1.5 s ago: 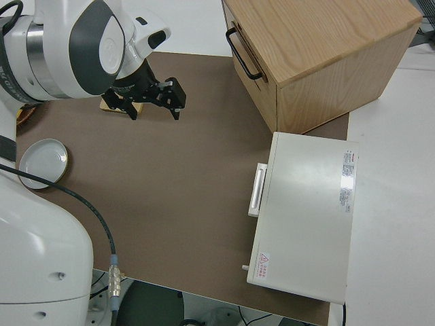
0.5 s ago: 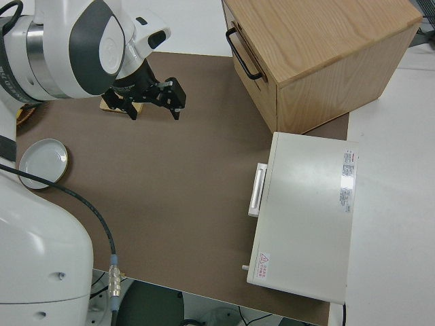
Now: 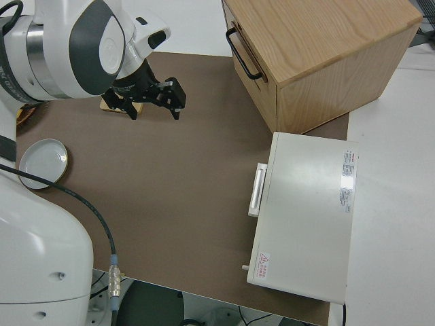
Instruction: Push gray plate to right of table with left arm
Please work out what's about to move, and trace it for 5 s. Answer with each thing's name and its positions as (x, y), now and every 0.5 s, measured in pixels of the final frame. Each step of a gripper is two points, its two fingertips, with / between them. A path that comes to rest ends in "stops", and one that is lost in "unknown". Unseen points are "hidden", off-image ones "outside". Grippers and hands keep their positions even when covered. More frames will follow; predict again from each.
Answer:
gray plate: (43, 164) (43, 164) (43, 164) (43, 164) (43, 164) (44, 164) (44, 164) (44, 164) (45, 164) (61, 171) (82, 176)
left gripper: outside outside outside (20, 158)/(4, 163) (23, 164)/(9, 168) (25, 166)/(14, 170) (25, 167)/(18, 169) (26, 168)/(22, 169) (26, 167)/(23, 168) (41, 173)/(38, 174) (61, 178)/(58, 178)

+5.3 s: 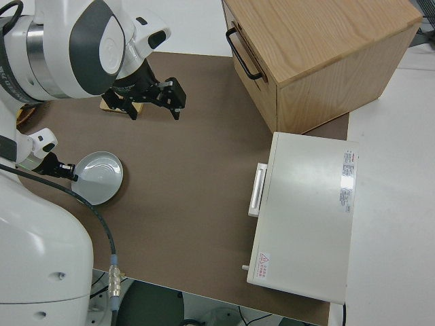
gray plate: (97, 178) (113, 177) (124, 178) (132, 179) (136, 180) stops
left gripper: (76, 181)/(73, 180) (91, 181)/(89, 180) (102, 182)/(99, 181) (109, 184)/(107, 183) (116, 186)/(109, 185) (119, 185)/(103, 186) (106, 177)/(85, 177) (95, 171)/(70, 170) outside outside outside

